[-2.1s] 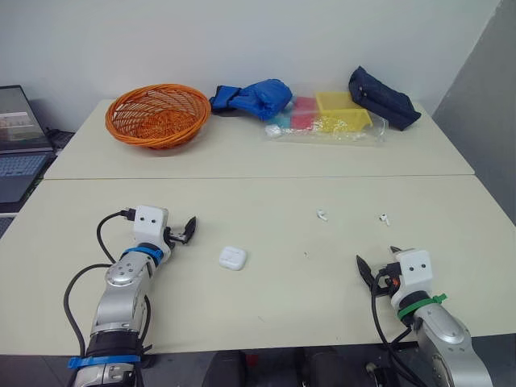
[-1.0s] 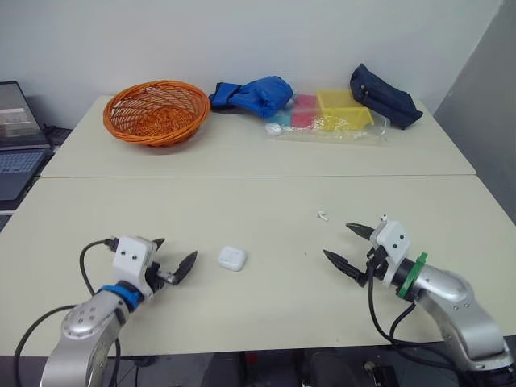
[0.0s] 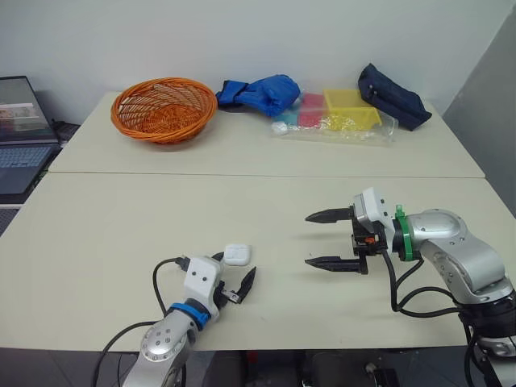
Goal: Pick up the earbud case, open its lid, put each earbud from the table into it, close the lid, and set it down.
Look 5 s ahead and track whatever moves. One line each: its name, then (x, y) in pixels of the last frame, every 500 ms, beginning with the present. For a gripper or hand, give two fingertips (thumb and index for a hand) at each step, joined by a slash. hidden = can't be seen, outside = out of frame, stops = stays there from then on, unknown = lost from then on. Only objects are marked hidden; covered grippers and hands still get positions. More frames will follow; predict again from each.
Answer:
white earbud case: (237, 255) (239, 253) (239, 251) (233, 227) (236, 191) (283, 175) (288, 183) (287, 181) (288, 184) (290, 189) (292, 195)
left gripper: (225, 252)/(256, 266) (225, 248)/(258, 257) (227, 246)/(255, 254) (225, 218)/(245, 234) (234, 178)/(243, 206) (286, 158)/(284, 192) (293, 167)/(287, 200) (293, 165)/(286, 198) (292, 166)/(285, 200) (292, 167)/(284, 203) (291, 169)/(282, 206)
right gripper: (305, 260)/(305, 219) (309, 258)/(310, 216) (311, 255)/(314, 213) (308, 240)/(314, 202) (299, 217)/(309, 186) (279, 194)/(298, 178) (274, 195)/(291, 181) (278, 195)/(289, 185) (280, 197)/(290, 187) (284, 201)/(293, 189) (288, 205)/(296, 191)
human hand: outside outside outside outside outside (15, 158)/(29, 155) (42, 157)/(55, 155) (41, 160)/(54, 157) (40, 163)/(52, 159) (38, 164)/(49, 160) (36, 165)/(47, 162)

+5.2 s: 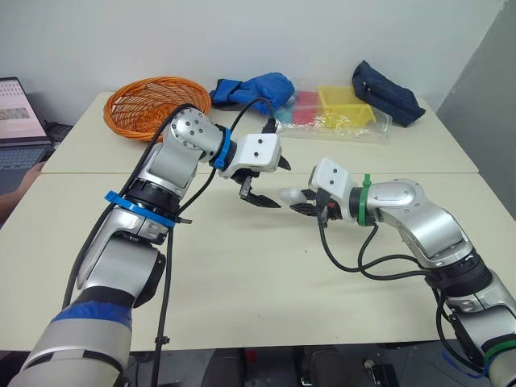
white earbud case: (293, 197) (290, 195) (287, 194) (286, 195) (286, 196) (286, 196) (286, 193) (284, 192) (283, 194) (280, 192) (267, 183)
left gripper: (291, 169)/(281, 207) (290, 176)/(282, 206) (287, 182)/(283, 204) (285, 186)/(284, 202) (285, 187)/(285, 203) (284, 188)/(285, 203) (282, 187)/(285, 201) (280, 186)/(284, 200) (278, 189)/(283, 203) (275, 189)/(280, 203) (264, 183)/(270, 194)
right gripper: (289, 206)/(297, 192) (287, 204)/(294, 189) (284, 204)/(292, 189) (283, 206)/(291, 190) (282, 207)/(291, 186) (281, 207)/(292, 176) (283, 200)/(300, 166) (284, 196)/(305, 160) (290, 191)/(310, 156) (299, 189)/(321, 159) (308, 201)/(331, 182)
human hand: (36, 165)/(46, 162) (17, 157)/(30, 153) (7, 149)/(24, 146) (7, 146)/(26, 144) (7, 145)/(26, 143) (7, 145)/(27, 143) outside outside outside outside outside

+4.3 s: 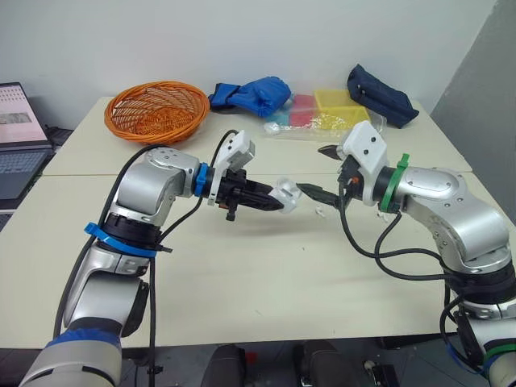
white earbud case: (285, 196) (272, 187) (260, 177) (263, 182) (267, 187) (269, 191) (270, 196) (270, 201) stops
white earbud: (320, 212) hidden hidden hidden hidden (405, 258) (428, 266) (452, 274) (462, 279) stops
left gripper: (279, 192)/(284, 206) (268, 185)/(274, 198) (257, 179)/(264, 189) (260, 183)/(268, 193) (264, 187)/(271, 197) (266, 191)/(274, 202) (266, 196)/(274, 207) (267, 201)/(274, 212) (268, 202)/(275, 213) stops
right gripper: (296, 184)/(318, 150) (304, 196)/(327, 173) (313, 209)/(336, 196) (341, 228)/(356, 217) (369, 247)/(377, 237) (397, 264)/(398, 255) (422, 273)/(422, 261) (448, 281)/(447, 267) (457, 289)/(455, 268) (461, 294)/(457, 270) (463, 295)/(459, 271)

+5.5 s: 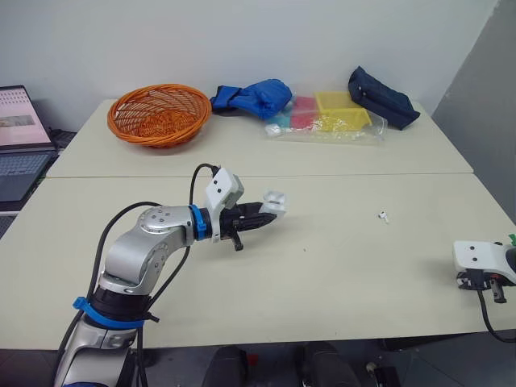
white earbud case: (273, 205) (289, 164) (298, 132) (301, 122) (301, 127) (303, 127) (303, 126) (303, 123) (305, 120) (305, 121) (303, 117)
white earbud: (461, 281) (327, 126) (339, 111) (329, 113) (306, 125) (300, 122) (302, 122) hidden hidden hidden hidden
left gripper: (269, 204)/(277, 216) (283, 166)/(294, 175) (292, 136)/(305, 144) (295, 127)/(309, 134) (294, 131)/(308, 139) (295, 131)/(311, 140) (296, 130)/(311, 139) (296, 127)/(311, 136) (297, 125)/(312, 134) (297, 125)/(312, 134) (296, 121)/(310, 131)
right gripper: (458, 286)/(456, 277) (326, 120)/(327, 116) (339, 105)/(341, 99) (329, 106)/(331, 100) (303, 116)/(307, 113) (296, 111)/(301, 108) stops

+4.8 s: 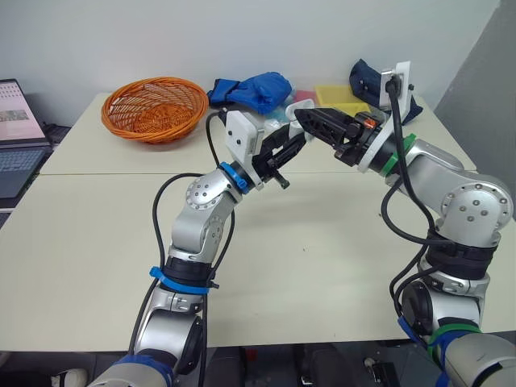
white earbud case: (302, 119) (305, 113) (295, 124) (291, 137) (291, 146) (292, 148) (293, 148) stops
white earbud: hidden (399, 254) (409, 272) (412, 281) (416, 277) hidden hidden (381, 283) stops
left gripper: (295, 123)/(309, 133) (297, 119)/(311, 129) (288, 129)/(303, 138) (283, 141)/(298, 150) (284, 149)/(298, 158) (285, 151)/(299, 160) (285, 151)/(299, 160) (285, 151)/(300, 160) stops
right gripper: (293, 112)/(299, 109) (296, 115)/(304, 112) (328, 156)/(341, 146) (371, 229)/(386, 216) (396, 277)/(415, 264) (404, 278)/(415, 271) (395, 281)/(398, 268) (383, 286)/(377, 265) (381, 295)/(373, 256) (375, 283)/(379, 249) (380, 278)/(386, 246)

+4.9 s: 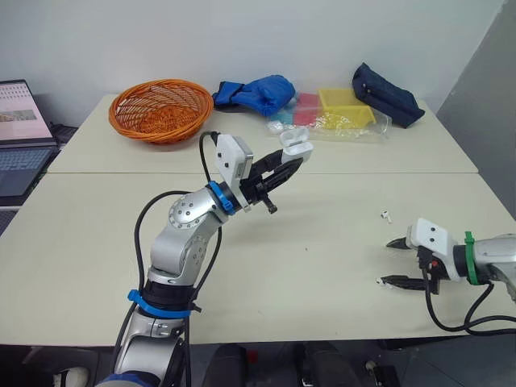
right gripper: (380, 278)/(385, 246) (381, 278)/(386, 246) (382, 279)/(387, 246) (384, 283)/(388, 249) (385, 290)/(388, 255) (379, 294)/(381, 258) (381, 284)/(383, 249) (382, 276)/(386, 242) (384, 270)/(389, 238) (385, 298)/(386, 260) (377, 285)/(380, 251)

